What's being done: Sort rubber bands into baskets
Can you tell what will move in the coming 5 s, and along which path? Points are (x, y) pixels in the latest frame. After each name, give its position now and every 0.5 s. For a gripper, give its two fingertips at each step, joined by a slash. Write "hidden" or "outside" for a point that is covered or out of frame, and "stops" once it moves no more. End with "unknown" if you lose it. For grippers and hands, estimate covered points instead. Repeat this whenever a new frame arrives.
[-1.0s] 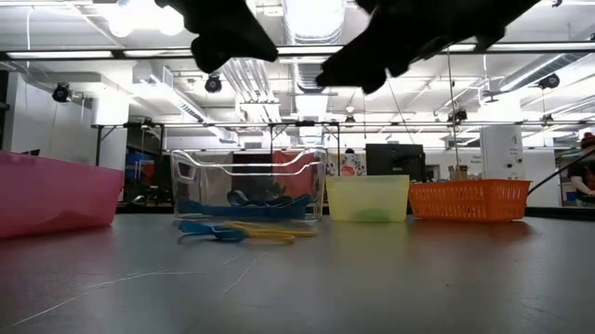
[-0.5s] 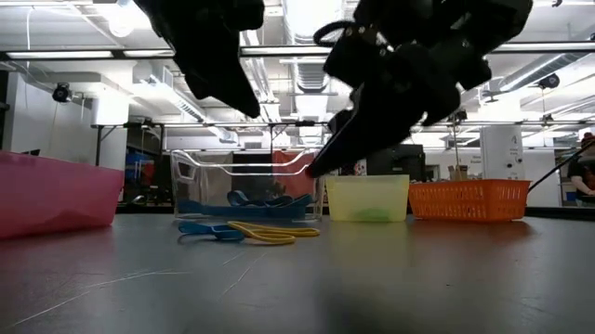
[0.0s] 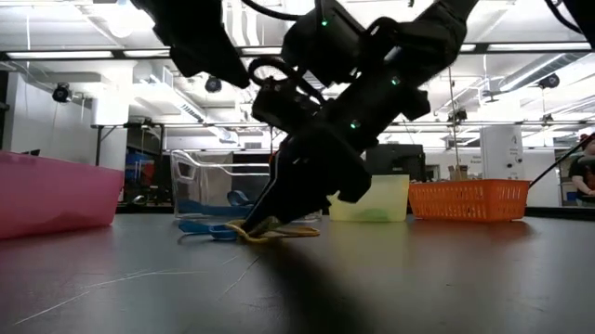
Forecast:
blue rubber band: (213, 231) (213, 231) (213, 231) (213, 231) (213, 231) (215, 232) (235, 220) (264, 202) stops
left gripper: (244, 88)/(249, 84) (230, 120)/(235, 117) (217, 152)/(224, 149) (205, 183)/(218, 178) (194, 213)/(212, 207) (186, 234)/(204, 229) (213, 188)/(229, 184) (259, 107)/(273, 104) (249, 124)/(254, 122) (182, 56)/(180, 51) (154, 52)/(152, 49)
right gripper: (249, 236)/(239, 231) (351, 173)/(346, 170) (425, 135)/(420, 133) (443, 142)/(434, 139) (460, 149)/(448, 146) (461, 149)/(448, 146) (453, 146)/(441, 142) (442, 141)/(431, 136) (411, 128)/(405, 120) (438, 74)/(446, 58) (471, 50)/(469, 41)

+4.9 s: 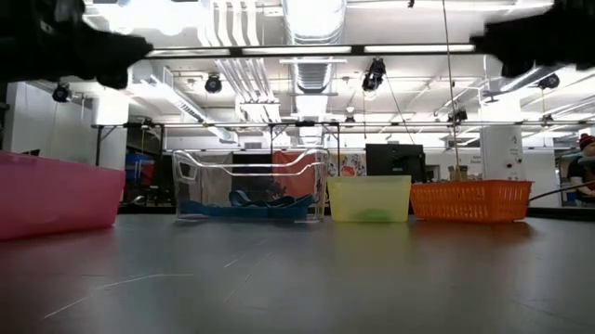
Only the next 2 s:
left gripper: (152, 48)/(151, 45) (159, 70)/(157, 66) (161, 77)/(159, 73) (163, 84)/(161, 81) (165, 88)/(163, 85)

